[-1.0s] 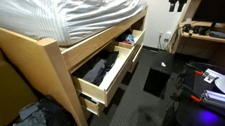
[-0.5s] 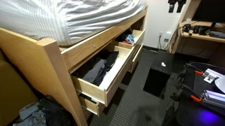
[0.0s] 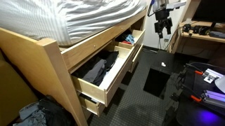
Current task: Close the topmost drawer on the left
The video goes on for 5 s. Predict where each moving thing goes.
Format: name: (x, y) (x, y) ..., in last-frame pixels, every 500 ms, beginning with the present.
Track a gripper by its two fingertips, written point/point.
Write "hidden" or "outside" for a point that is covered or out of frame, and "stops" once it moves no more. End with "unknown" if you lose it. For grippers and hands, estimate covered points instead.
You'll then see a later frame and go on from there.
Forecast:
wooden drawer with dark clothes: (101, 72) (101, 72) (101, 72) (101, 72) (101, 72) (101, 72) (101, 72) (99, 72) (95, 70) (92, 69) (90, 68)
black two-finger gripper: (161, 38)/(169, 34) (149, 46)/(158, 44) (137, 54)/(147, 54) (136, 53)/(146, 53) (139, 51)/(148, 52) (137, 55)/(146, 57) (135, 60)/(143, 61) (131, 62)/(139, 64) (122, 59)/(128, 62) (120, 58)/(125, 63) (115, 59)/(121, 63)

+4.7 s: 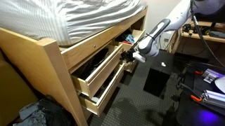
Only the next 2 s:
wooden drawer with dark clothes: (91, 68) (90, 68) (88, 67) (86, 66) (84, 65)
black two-finger gripper: (120, 59)/(125, 63) (113, 59)/(119, 63) (106, 59)/(112, 62) (102, 55)/(109, 59) (101, 52)/(108, 56)

